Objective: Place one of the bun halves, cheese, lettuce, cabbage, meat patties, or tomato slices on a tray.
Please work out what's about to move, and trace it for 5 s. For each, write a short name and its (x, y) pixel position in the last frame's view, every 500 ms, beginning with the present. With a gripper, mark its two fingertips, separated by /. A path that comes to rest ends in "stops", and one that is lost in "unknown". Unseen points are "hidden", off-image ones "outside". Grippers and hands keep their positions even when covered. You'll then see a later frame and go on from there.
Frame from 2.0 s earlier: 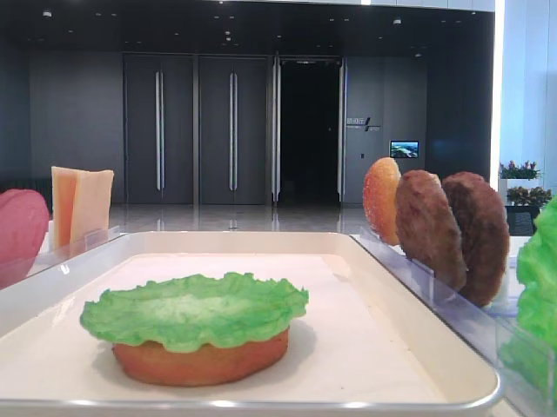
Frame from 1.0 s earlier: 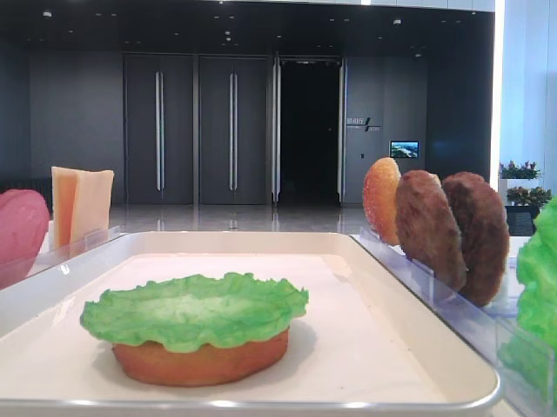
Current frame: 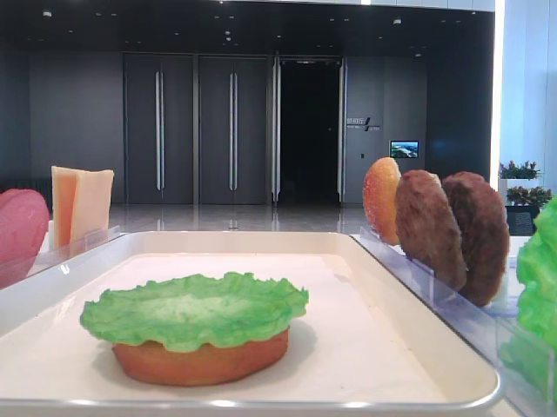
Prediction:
black robot gripper: outside outside outside outside outside (39, 96)/(0, 92) (70, 124)/(0, 121) (68, 172)/(0, 168) (70, 219)/(0, 212) (50, 223)/(2, 217) (24, 219)/(7, 215)

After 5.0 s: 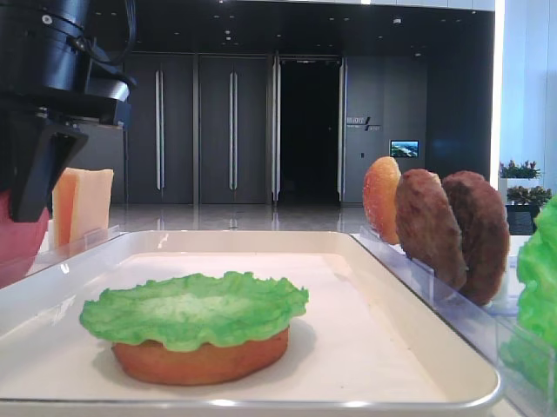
red tomato slice: (10, 240) (17, 231) (44, 187) (63, 126) (112, 143) (199, 192) (245, 238) (250, 245) (242, 253) (229, 271) (216, 301)
black robot gripper: (24, 219)/(7, 215) (26, 207)/(9, 205) (49, 160)/(31, 158) (67, 96)/(46, 99) (108, 109)/(85, 120) (188, 156)/(166, 174) (231, 202)/(209, 219) (235, 209)/(213, 226) (249, 203)/(192, 242) (240, 188)/(140, 246) (158, 153)/(46, 197)

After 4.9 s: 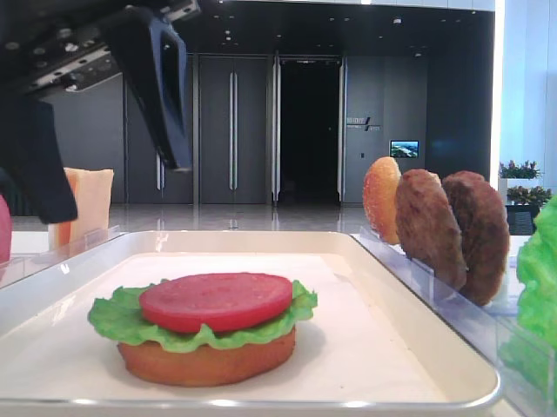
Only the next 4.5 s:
black robot gripper: (180, 169)/(59, 220) (90, 105)/(2, 124) (70, 83)/(0, 87) outside outside outside outside outside outside outside

